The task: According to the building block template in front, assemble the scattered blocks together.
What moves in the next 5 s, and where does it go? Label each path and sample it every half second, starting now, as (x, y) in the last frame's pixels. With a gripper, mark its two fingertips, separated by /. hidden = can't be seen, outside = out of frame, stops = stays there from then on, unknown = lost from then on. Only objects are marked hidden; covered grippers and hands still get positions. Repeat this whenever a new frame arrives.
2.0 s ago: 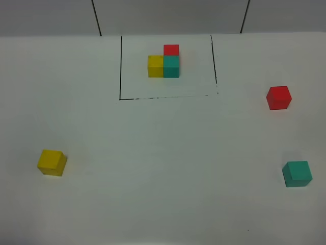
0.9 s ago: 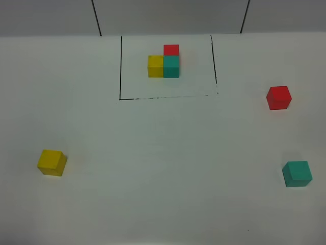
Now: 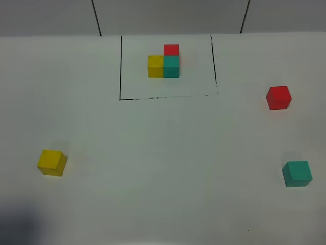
yellow cube: (52, 163) (52, 163) (52, 163) (52, 163) (52, 163) (52, 163) (52, 163) (52, 163) (51, 161) (62, 153) hidden
left gripper: outside (17, 187)/(0, 189) (19, 177)/(0, 179) (25, 164)/(0, 167) (41, 160)/(0, 162) (50, 162)/(7, 164) (58, 165)/(14, 167) (65, 167)/(22, 170) (60, 171)/(35, 174) (72, 167)/(50, 163) (134, 160)/(117, 153)

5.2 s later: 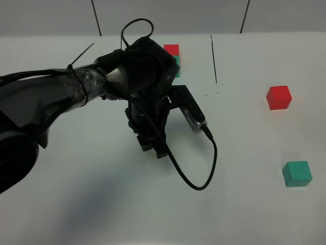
left gripper: (161, 157)/(146, 149) (171, 161)/(169, 140) (177, 159)/(175, 136) (176, 163)/(174, 138) (174, 161)/(173, 134) (169, 156)/(170, 128) (146, 126)/(135, 100) (96, 102)/(64, 84) (62, 104)/(22, 91) outside outside

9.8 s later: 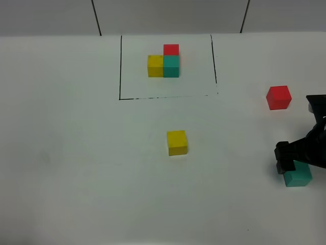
teal cube: (297, 174) (298, 175) (299, 176) (282, 165) (242, 138) (216, 134) (203, 139) (200, 140) (198, 141) (196, 141) (195, 142)
right gripper: (280, 173)/(324, 169) (284, 178)/(319, 175) (287, 183)/(315, 181) (275, 178)/(292, 169) (243, 158)/(244, 137) (221, 154)/(219, 131) (212, 159)/(207, 135) (212, 160)/(205, 137) (210, 160)/(203, 137) (208, 161)/(202, 138) (206, 162)/(201, 138)

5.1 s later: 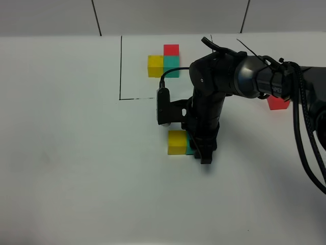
red cube: (279, 97) (279, 97) (279, 97) (279, 97) (279, 97) (277, 97) (275, 96) (246, 101) (212, 111) (197, 119) (196, 121)
right gripper: (206, 162)/(201, 138) (212, 149)/(210, 118) (261, 93)/(295, 82) (263, 94)/(298, 84) (265, 95)/(301, 86) (264, 96)/(296, 89) (263, 96)/(289, 92) (234, 101)/(257, 99) (200, 111)/(223, 110) (184, 119)/(208, 118) (183, 122)/(207, 121)

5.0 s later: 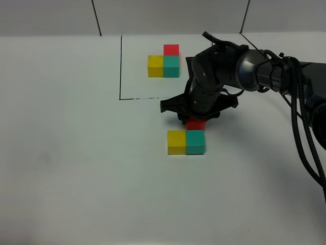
right gripper: (183, 122)/(207, 121) (183, 123)/(207, 122) (183, 124)/(206, 123) (180, 125)/(203, 124) (182, 128)/(205, 126) (182, 128)/(205, 126) (182, 128)/(205, 126) (175, 125)/(211, 122) (184, 108)/(231, 103) (234, 86)/(276, 82) (297, 88)/(322, 85)

